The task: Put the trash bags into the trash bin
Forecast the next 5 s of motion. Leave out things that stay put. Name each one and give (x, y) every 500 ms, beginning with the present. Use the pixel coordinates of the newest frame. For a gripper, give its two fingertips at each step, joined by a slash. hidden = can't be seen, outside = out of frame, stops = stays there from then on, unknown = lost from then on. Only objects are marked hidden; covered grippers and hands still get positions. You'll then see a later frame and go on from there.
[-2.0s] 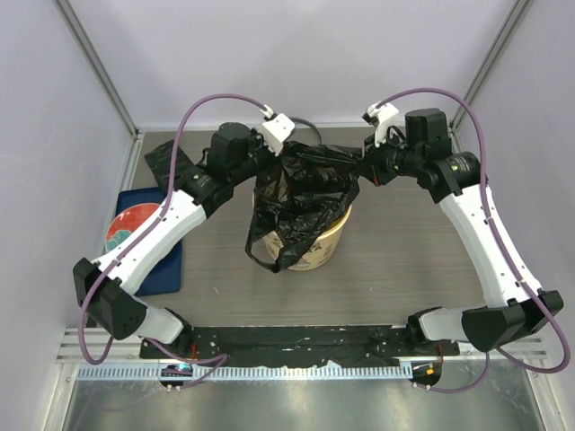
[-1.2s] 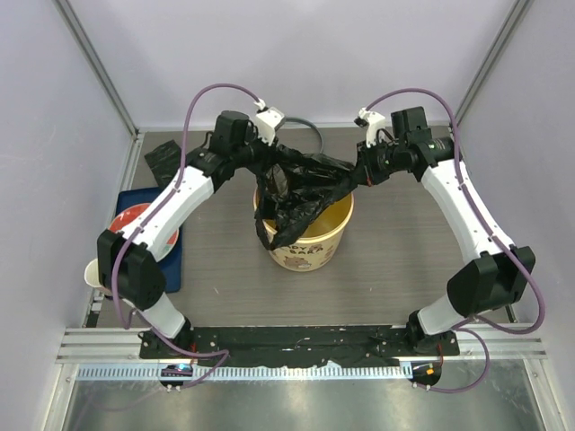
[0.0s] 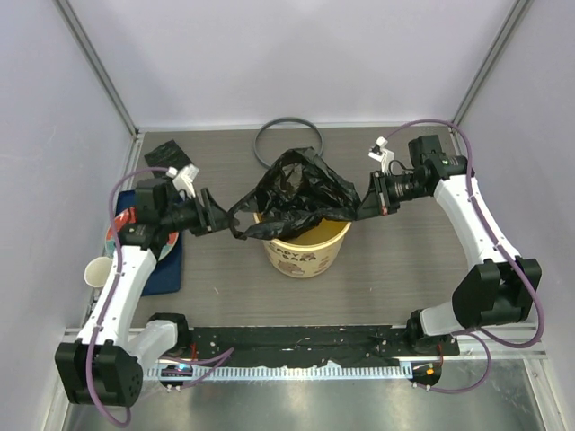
black trash bag with handles: (300, 197) (308, 175) (309, 173) (310, 172) (310, 172) (308, 177) (307, 179) (306, 182) (309, 185) (295, 179) (292, 179)
yellow trash bin: (303, 231) (307, 209) (307, 199) (307, 196) (307, 196) (307, 195) (306, 195) (307, 195) (308, 195) (292, 184) (282, 182)
robot's left gripper: (231, 223)/(239, 221) (259, 208)/(266, 205) (211, 183)/(224, 176) (226, 162)/(243, 161) (241, 169)/(255, 166) (238, 175)/(238, 175) (242, 195)/(242, 195) (204, 149)/(219, 159) (287, 190)/(286, 209) (284, 202)/(284, 203) (282, 202)/(282, 202)
robot's right gripper: (354, 217)/(354, 217) (346, 219)/(346, 219) (354, 208)/(365, 209) (333, 171)/(350, 164) (340, 165)/(341, 165) (373, 173)/(373, 173) (359, 194)/(359, 194) (357, 188)/(358, 188) (358, 188)/(358, 188) (359, 184)/(359, 184) (357, 181)/(357, 181)

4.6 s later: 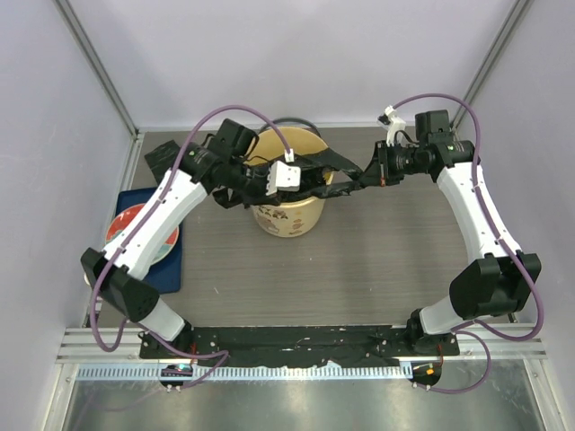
black trash bag with handles: (293, 178) (292, 180) (293, 183) (288, 184) (277, 184) (274, 180) (273, 174) (274, 169) (276, 169) (281, 175) (288, 182)
yellow trash bin: (288, 182) (281, 183) (277, 183) (277, 182) (278, 182) (276, 182) (277, 182) (277, 181) (278, 183) (281, 189) (286, 195)
robot's left gripper: (282, 204)/(282, 204) (280, 206)/(280, 206) (268, 220)/(268, 221) (266, 201)/(266, 225) (254, 169)/(264, 194) (232, 153)/(232, 154) (234, 148)/(234, 148) (241, 160)/(241, 160) (243, 162)/(243, 162) (240, 176)/(243, 176) (220, 192)/(232, 185)
robot's right gripper: (358, 183)/(359, 183) (357, 179)/(357, 179) (345, 179)/(345, 179) (339, 172)/(339, 172) (330, 169)/(331, 169) (327, 155)/(328, 155) (319, 149)/(320, 149) (312, 141)/(312, 141) (316, 174)/(316, 174) (333, 191)/(333, 191) (337, 201)/(337, 201)

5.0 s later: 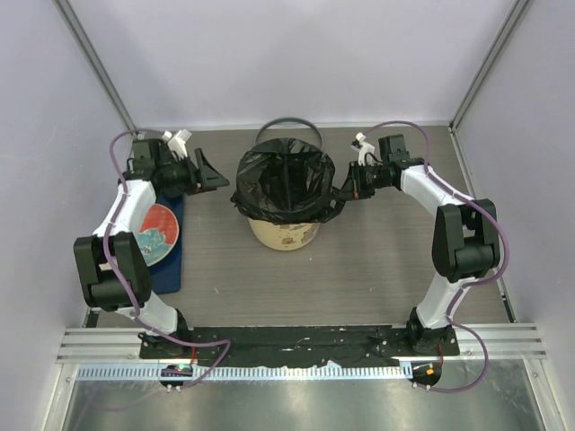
black trash bag with handles: (287, 181) (295, 183) (297, 182) (302, 183) (302, 189) (297, 198) (299, 201) (303, 203) (305, 210) (306, 219) (308, 223)
yellow trash bin: (285, 195) (294, 196) (296, 196) (301, 196) (300, 201) (297, 211) (298, 213) (302, 215) (303, 221) (304, 230) (305, 233)
robot's left gripper: (216, 187)/(228, 181) (245, 203)/(252, 197) (249, 210)/(249, 210) (242, 195)/(246, 184) (259, 197)/(260, 184) (263, 193)/(263, 189) (239, 216)/(240, 203) (255, 228)/(259, 216) (265, 218)/(266, 208) (247, 219)/(248, 207) (256, 254)/(261, 243)
robot's right gripper: (337, 200)/(337, 200) (337, 204)/(338, 204) (341, 216)/(341, 216) (340, 212)/(340, 212) (338, 206)/(338, 206) (332, 204)/(332, 204) (336, 204)/(336, 204) (338, 206)/(338, 206) (335, 213)/(335, 213) (339, 213)/(339, 213) (347, 227)/(347, 227)

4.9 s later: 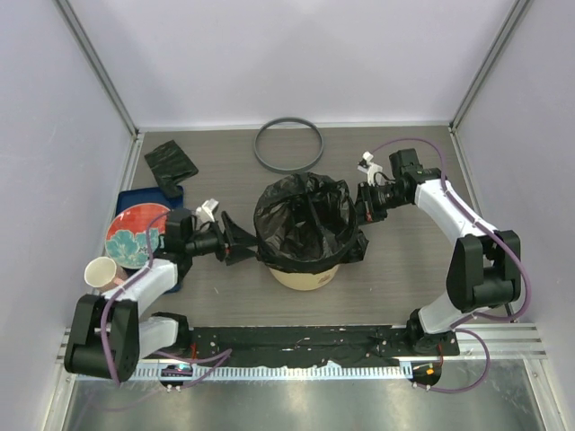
black trash bag with handles: (307, 224) (312, 222) (315, 205) (313, 205) (302, 202) (299, 213) stops
yellow trash bin: (305, 233) (309, 232) (309, 210) (307, 208) (302, 212) (301, 221) (301, 223) (301, 223) (301, 222) (301, 220) (301, 217)
robot's left gripper: (254, 251)/(259, 240) (262, 246)/(266, 235) (270, 205)/(270, 193) (267, 201)/(267, 201) (259, 231)/(259, 231) (250, 243)/(250, 243) (217, 221)/(237, 211) (194, 167)/(217, 182) (244, 206)/(247, 230) (259, 214)/(259, 216) (258, 231)/(258, 231)
robot's right gripper: (347, 225)/(347, 225) (350, 233)/(350, 233) (350, 226)/(350, 226) (348, 222)/(348, 222) (345, 218)/(345, 218) (345, 236)/(345, 236) (356, 218)/(372, 216) (372, 212)/(391, 189) (355, 231)/(360, 206) (347, 229)/(349, 207) (347, 219)/(347, 217)

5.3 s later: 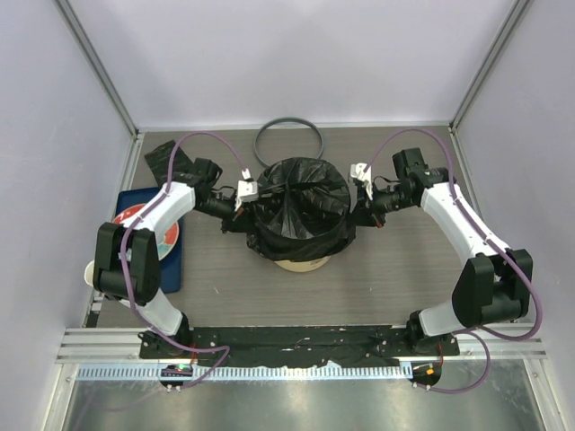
black trash bag with handles: (300, 211) (299, 211) (296, 210) (294, 207) (298, 206) (295, 212) (293, 220) (292, 228) (291, 228) (290, 221) (289, 214)
yellow trash bin: (301, 215) (301, 215) (297, 215) (296, 212) (299, 208) (295, 210) (291, 215) (292, 224) (291, 223) (290, 215) (289, 207)
robot's left gripper: (257, 232)/(257, 232) (250, 221)/(251, 237) (249, 210)/(250, 234) (253, 203)/(254, 224) (256, 218)/(256, 218) (254, 225)/(254, 225) (251, 207)/(251, 220) (231, 204)/(233, 223) (242, 214)/(244, 240) (248, 215)/(253, 234) (250, 232)/(250, 232)
robot's right gripper: (347, 223)/(347, 223) (352, 248)/(356, 229) (338, 229)/(342, 203) (336, 226)/(336, 226) (344, 227)/(344, 227) (344, 245)/(344, 244) (340, 274)/(340, 261) (354, 233)/(355, 209) (338, 255)/(336, 230) (326, 232)/(326, 231) (332, 233)/(332, 233)

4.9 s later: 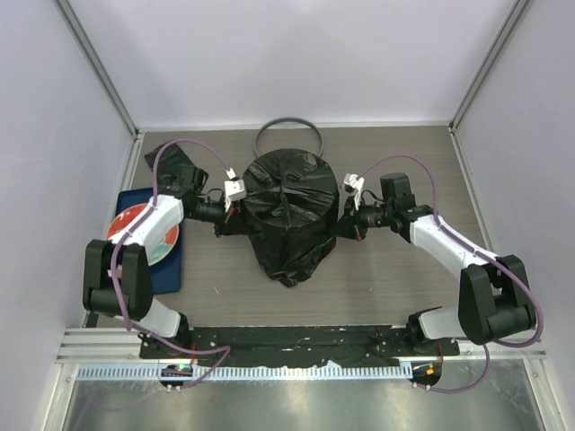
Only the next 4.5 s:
black trash bag with handles: (289, 214) (290, 214) (289, 215) (293, 213) (296, 210) (311, 209) (337, 209) (354, 209) stops
yellow trash bin: (289, 207) (290, 208) (290, 208) (292, 209) (295, 211) (310, 211) (336, 212) (353, 212) stops
robot's left gripper: (250, 231)/(250, 231) (243, 231)/(243, 232) (212, 206)/(221, 222) (208, 188)/(221, 200) (205, 195)/(220, 206) (205, 193)/(220, 204) (208, 187)/(222, 198) (208, 178)/(224, 190) (264, 115)/(284, 142) (356, 194)/(358, 200)
robot's right gripper: (330, 232)/(330, 232) (336, 241)/(337, 240) (344, 207)/(353, 194) (279, 192)/(281, 189) (304, 236)/(306, 229) (337, 250)/(341, 243) (362, 250)/(366, 243) (354, 231)/(358, 225) (348, 170)/(366, 156) (392, 159)/(418, 157)

